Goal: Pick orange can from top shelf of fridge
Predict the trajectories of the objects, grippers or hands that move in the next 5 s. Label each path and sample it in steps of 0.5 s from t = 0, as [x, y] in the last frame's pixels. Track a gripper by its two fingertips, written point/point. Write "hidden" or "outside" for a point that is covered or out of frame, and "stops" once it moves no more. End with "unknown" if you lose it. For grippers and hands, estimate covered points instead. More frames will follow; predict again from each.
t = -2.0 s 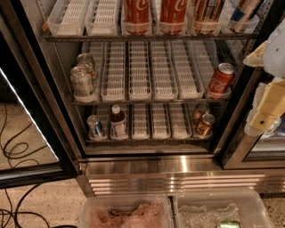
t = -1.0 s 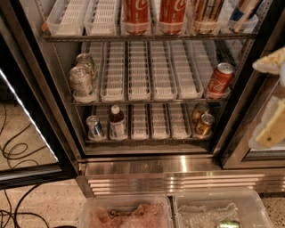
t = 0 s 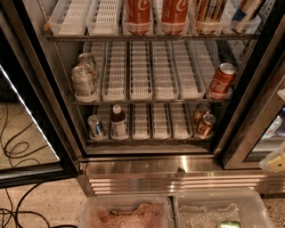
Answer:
robot gripper: [262, 165]/[279, 94] [233, 177]/[266, 117] [217, 172]/[263, 121] [216, 169]/[264, 120] [218, 159]/[275, 127] [225, 153]/[283, 134] [228, 153]/[283, 134] [229, 146]/[283, 126] [228, 135]/[283, 113] [216, 127]/[283, 95] [206, 114]/[281, 80]

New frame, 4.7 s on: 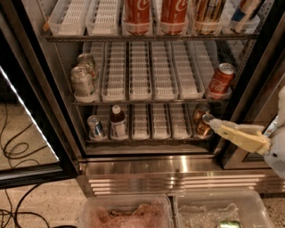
robot gripper: [212, 124]/[283, 90] [203, 109]/[280, 76] [197, 99]/[276, 61] [193, 91]/[271, 46] [189, 83]/[265, 31] [171, 78]/[244, 23] [167, 75]/[239, 21] [172, 75]/[243, 23] [179, 79]/[248, 32] [174, 70]/[239, 21] [168, 60]/[230, 11]

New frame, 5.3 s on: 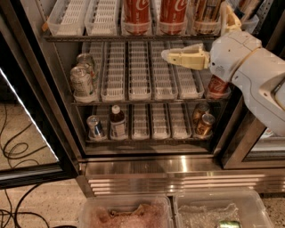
robot gripper: [164, 54]/[224, 4] [166, 54]/[227, 4] [177, 52]/[238, 4] [172, 51]/[233, 3] [166, 50]/[227, 1] [163, 49]/[224, 0] [162, 49]/[222, 0] [164, 45]/[225, 0] [169, 41]/[226, 0] [171, 38]/[235, 0] [172, 37]/[239, 0]

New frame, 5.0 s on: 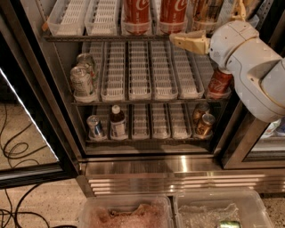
robot gripper: [172, 37]/[239, 0] [171, 31]/[240, 0] [171, 21]/[240, 0] [171, 21]/[240, 0] [169, 26]/[236, 0] [168, 31]/[230, 0] [170, 29]/[230, 0] [169, 28]/[230, 0] [168, 26]/[234, 0] [168, 25]/[236, 0] [168, 24]/[233, 0]

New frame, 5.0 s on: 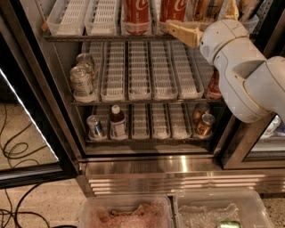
robot gripper: [168, 24]/[233, 0] [168, 24]/[236, 0] [171, 21]/[238, 0] [174, 19]/[240, 0] [175, 20]/[240, 0] [176, 21]/[241, 0] [179, 24]/[242, 0] [177, 24]/[241, 0] [175, 25]/[238, 0] [174, 27]/[235, 0] [173, 24]/[235, 0]

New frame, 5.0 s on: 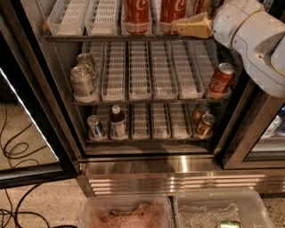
robot gripper: [173, 24]/[235, 0] [175, 23]/[237, 0] [176, 24]/[238, 0] [178, 27]/[240, 0] [179, 32]/[241, 0] [181, 27]/[239, 0] [183, 23]/[237, 0] [184, 21]/[238, 0] [182, 19]/[236, 0] [179, 15]/[235, 0] [174, 15]/[231, 0]

